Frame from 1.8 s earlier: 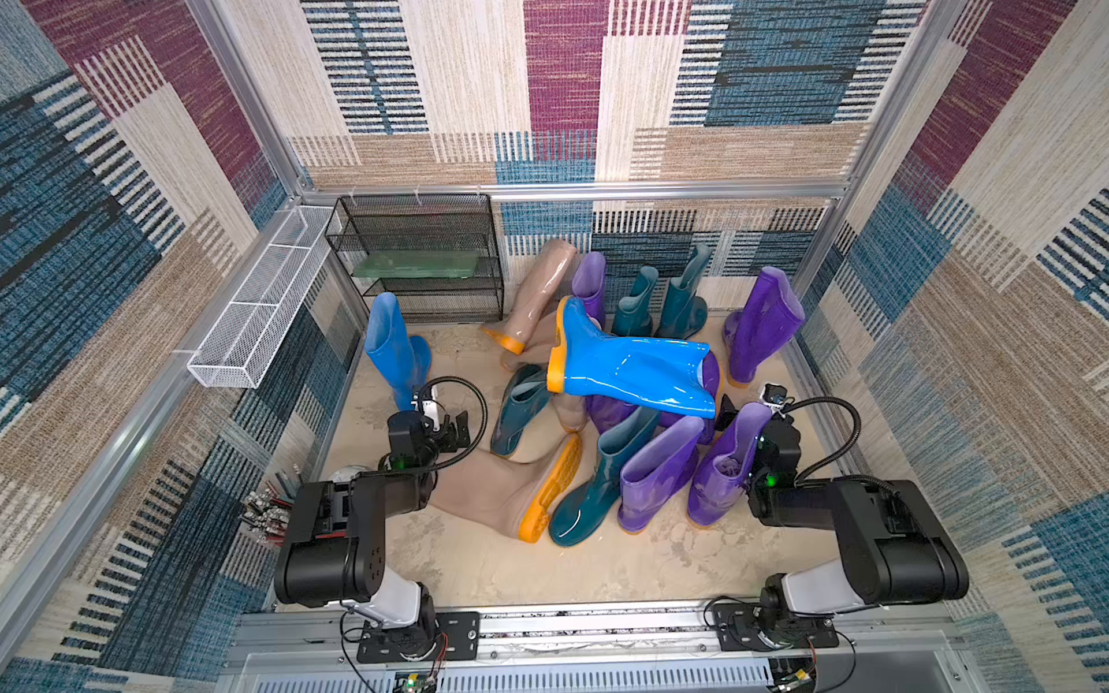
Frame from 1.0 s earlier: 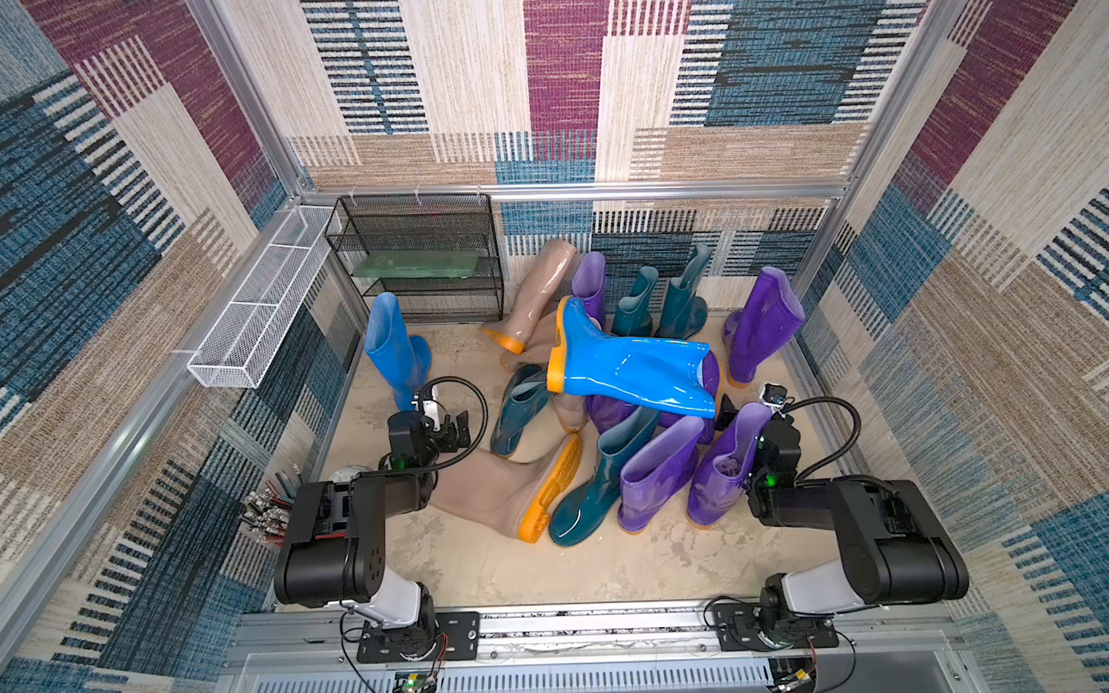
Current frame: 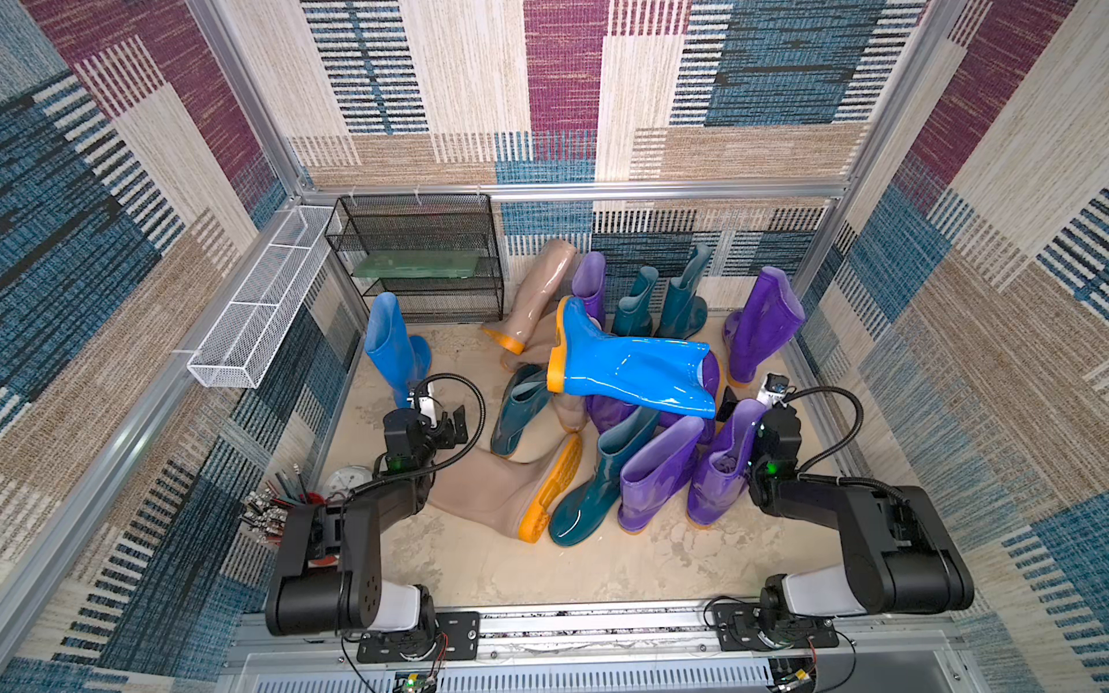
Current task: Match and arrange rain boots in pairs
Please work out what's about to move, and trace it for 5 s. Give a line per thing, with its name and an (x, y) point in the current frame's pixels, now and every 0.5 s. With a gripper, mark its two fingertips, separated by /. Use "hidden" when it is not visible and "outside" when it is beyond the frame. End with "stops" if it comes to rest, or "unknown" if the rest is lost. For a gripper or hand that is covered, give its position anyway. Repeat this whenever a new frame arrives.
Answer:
blue boot with orange sole: (620, 366) (620, 366) (620, 366) (620, 366) (620, 366) (611, 344) (591, 298) (572, 251) (484, 273) (417, 312) (439, 311)
robot's left gripper: (421, 410)/(463, 409) (397, 350)/(446, 347) (417, 350)/(449, 333) (550, 350)/(590, 371) (619, 370)/(637, 413) (614, 360)/(627, 389) (619, 350)/(621, 353) (566, 259)/(569, 261) (454, 242)/(458, 243) (413, 306)/(417, 306) (432, 306)/(435, 306)
robot's right gripper: (729, 388)/(772, 396) (756, 346)/(802, 360) (773, 335)/(803, 358) (741, 329)/(774, 345) (733, 341)/(768, 357) (730, 344)/(765, 359) (721, 341)/(755, 353) (708, 334)/(741, 344) (693, 338)/(726, 346) (668, 348)/(702, 351) (661, 342)/(697, 346)

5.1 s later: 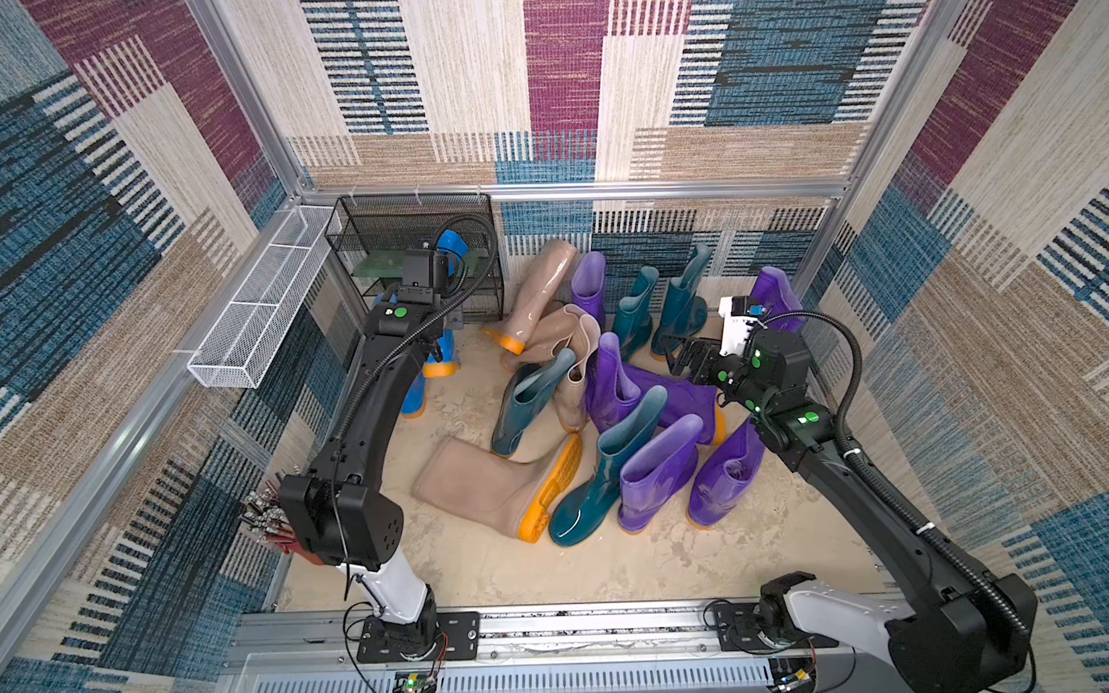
blue boot with orange sole: (442, 308) (450, 301) (444, 322) (436, 351) stops
robot's left gripper: (434, 304)/(437, 304) (446, 298)/(449, 299) (433, 330)/(459, 333) (417, 334)/(448, 333) (433, 330)/(469, 329) (491, 341)/(525, 344) (487, 361)/(520, 361) stops
robot's right gripper: (661, 338)/(697, 341) (650, 337)/(685, 341) (652, 339)/(688, 343) (663, 345)/(700, 347) (666, 348)/(703, 349) (694, 300)/(741, 304) (772, 319)/(815, 336) (766, 329)/(785, 337) (794, 324)/(798, 325) (806, 327)/(809, 328) (786, 327)/(819, 346)

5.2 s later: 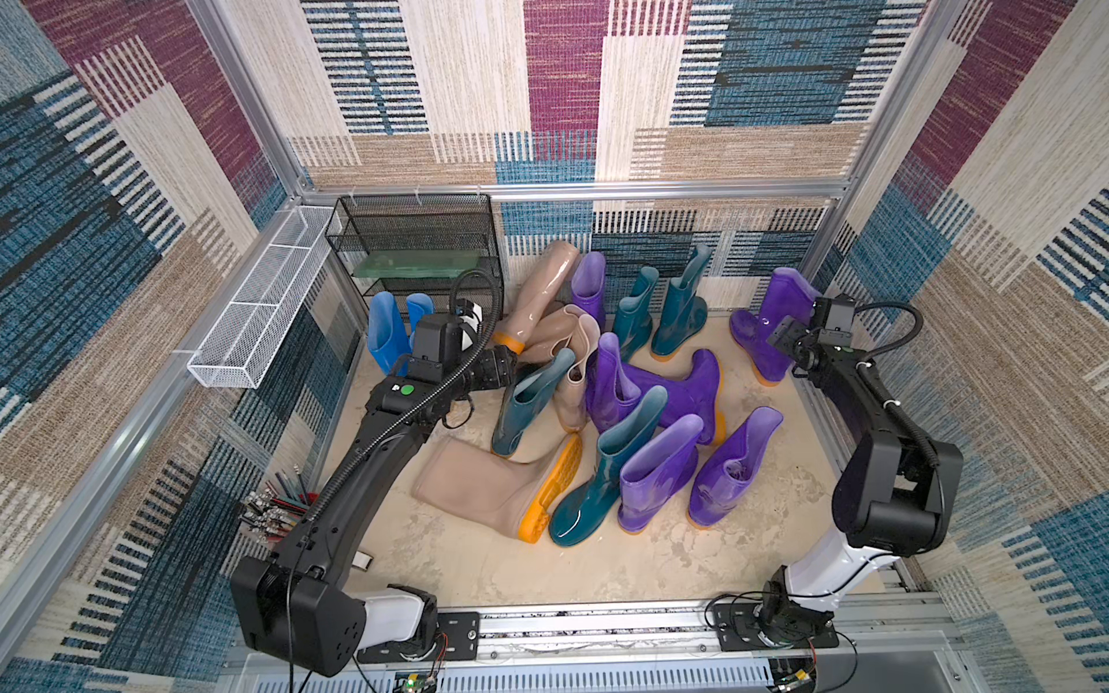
glossy teal boot: (601, 473) (601, 473) (601, 473) (601, 473) (601, 473) (601, 473) (599, 474) (591, 481) (590, 484) (586, 491) (572, 509)
wide light purple boot: (657, 471) (657, 471) (657, 471) (657, 471) (657, 471) (658, 474) (660, 479) (659, 483) (654, 480) (647, 484) (636, 511)
short light purple boot: (612, 386) (612, 386) (610, 387) (606, 388) (608, 386) (608, 386) (605, 386) (601, 387) (602, 387) (600, 389) (584, 393)
robot's right gripper: (782, 330)/(819, 353) (736, 329)/(766, 338) (636, 380)/(677, 366) (623, 400)/(661, 386) (647, 402)/(648, 401) (682, 365)/(695, 364) (650, 436)/(692, 419) (642, 428)/(683, 410) (687, 392)/(688, 392) (634, 442)/(674, 424) (630, 459)/(669, 438)

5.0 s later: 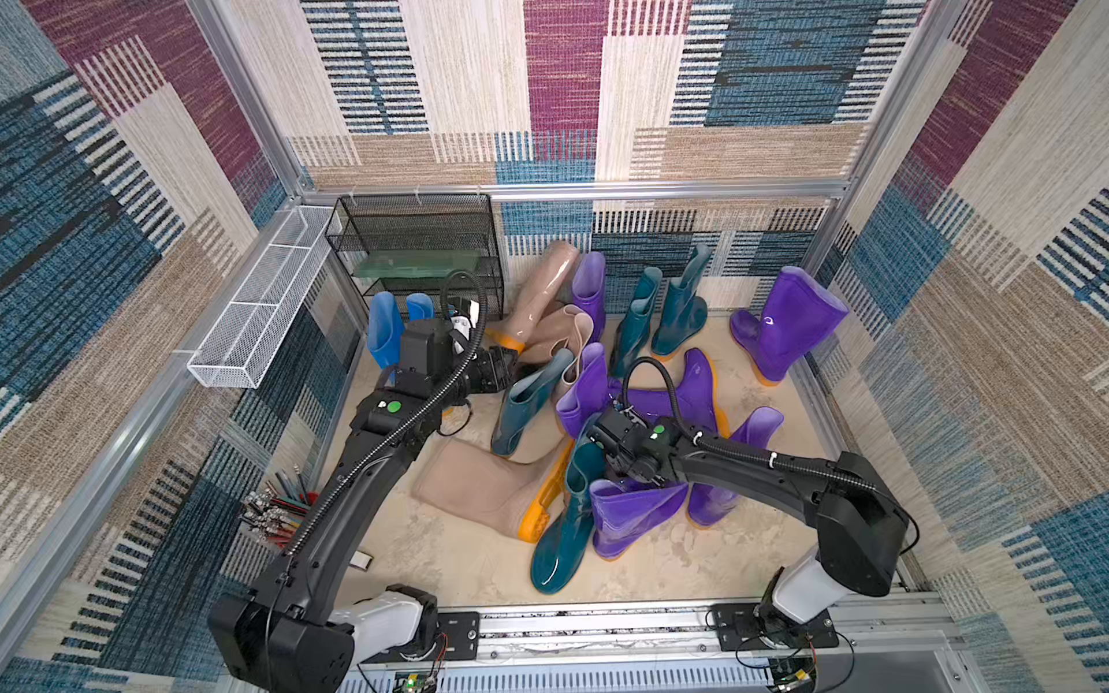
tall dark purple boot: (672, 400) (672, 400) (679, 400) (697, 369) (731, 359) (730, 338) (740, 331) stops
robot's right gripper: (630, 459)/(669, 438) (630, 456)/(667, 435) (656, 430)/(668, 425) (705, 392)/(709, 392) (736, 373)/(739, 374) (744, 347)/(748, 348) (764, 337)/(767, 338) (750, 332)/(773, 340) (761, 315)/(800, 330) (711, 321)/(718, 322) (663, 290)/(701, 295)

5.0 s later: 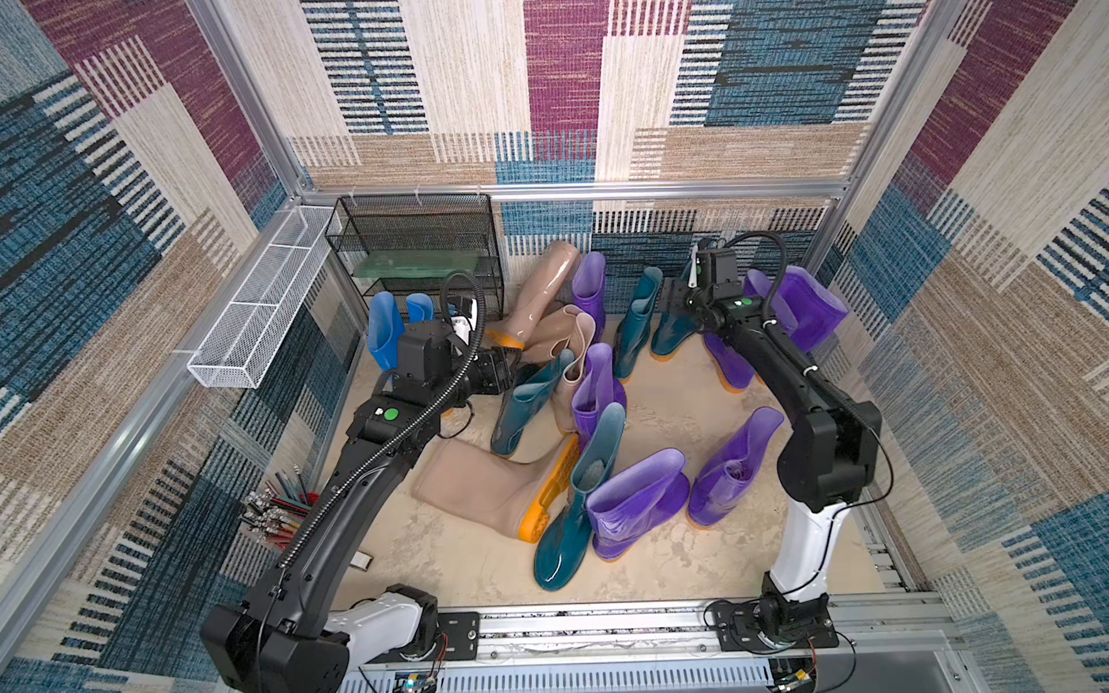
tall teal boot: (681, 307) (684, 312) (695, 318) (692, 320) (691, 321) (691, 321) (693, 321) (697, 321) stops
tall teal boot: (636, 322) (636, 322) (636, 322) (636, 322) (636, 322) (636, 322) (645, 322) (663, 322) (672, 324) stops
robot's right gripper: (663, 290)/(701, 295) (694, 304)/(698, 305) (723, 311)/(728, 312) (699, 313)/(718, 313) (698, 295)/(742, 297) (635, 292)/(678, 295) (670, 297)/(674, 297) (690, 291)/(694, 291) (692, 285)/(703, 283) (688, 268)/(726, 266) (784, 327)/(819, 341)

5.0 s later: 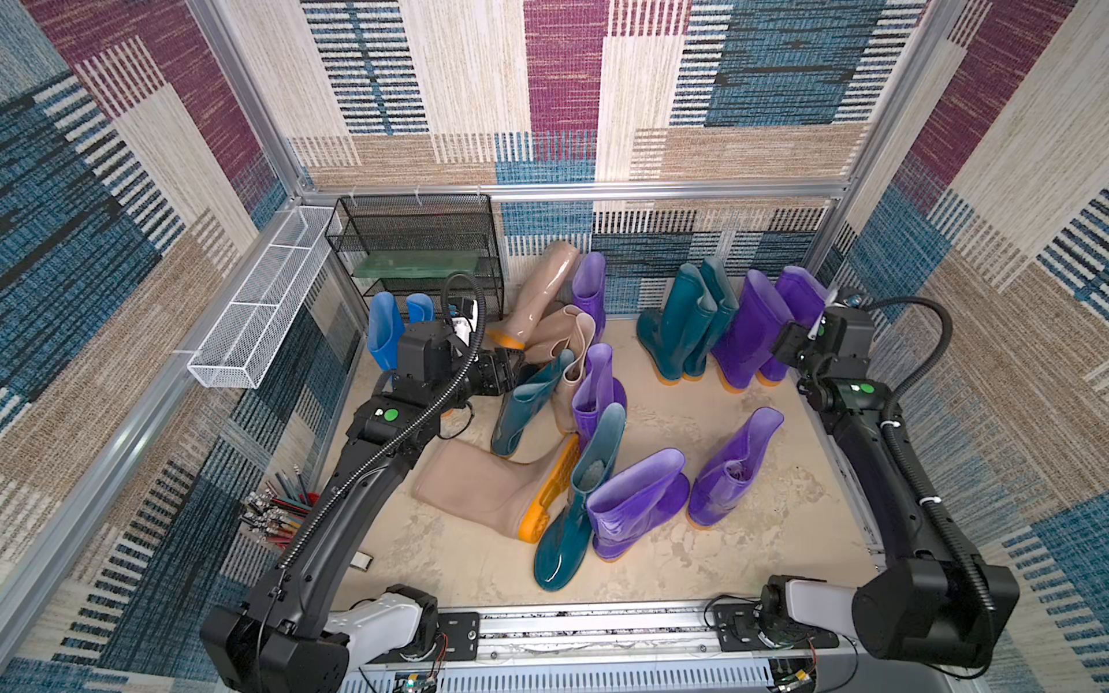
robot's right gripper: (784, 327)/(819, 341) (753, 397)/(776, 415) (741, 389)/(753, 397) (732, 379)/(744, 385) (780, 396)/(797, 412) (780, 368)/(795, 385) (748, 358)/(763, 371) (761, 364)/(781, 382) (684, 325)/(716, 334) (578, 287)/(614, 293) (618, 286)/(622, 287)

